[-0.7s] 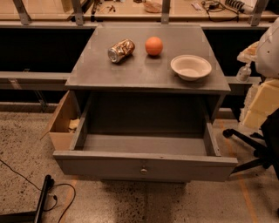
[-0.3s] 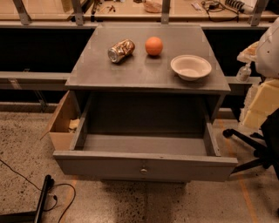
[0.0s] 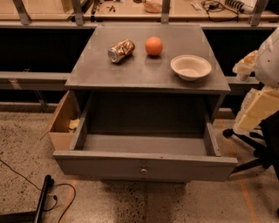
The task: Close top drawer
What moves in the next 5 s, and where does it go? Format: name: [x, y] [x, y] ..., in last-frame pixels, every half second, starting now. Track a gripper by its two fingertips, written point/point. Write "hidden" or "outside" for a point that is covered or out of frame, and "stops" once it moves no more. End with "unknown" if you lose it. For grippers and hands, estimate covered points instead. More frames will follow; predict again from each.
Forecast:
gray top drawer: [146, 136] [146, 136] [146, 136] [146, 136] [146, 136] [146, 136] [146, 136] [146, 136] [146, 136] [146, 134] [146, 128]
white robot gripper with yellow fingers: [234, 70]/[236, 130] [213, 113]/[213, 137] [202, 137]/[201, 145] [197, 146]/[196, 151] [192, 155]/[192, 160] [182, 168]/[181, 172] [177, 171]/[176, 176] [176, 170]/[174, 174] [174, 169]/[173, 173] [173, 168]/[171, 172] [171, 162]/[170, 166]

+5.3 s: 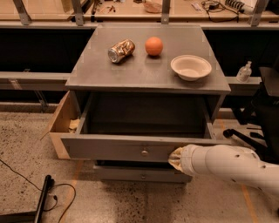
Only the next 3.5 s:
gray top drawer: [146, 123] [146, 118] [146, 112] [146, 109] [146, 107] [146, 104] [147, 102] [147, 101]
white robot gripper with yellow fingers: [170, 157]/[169, 161] [170, 151]/[169, 155] [173, 144]/[172, 148] [175, 138]/[174, 142] [176, 134]/[175, 138] [177, 130]/[176, 134] [175, 127]/[174, 131] [174, 125]/[174, 129]

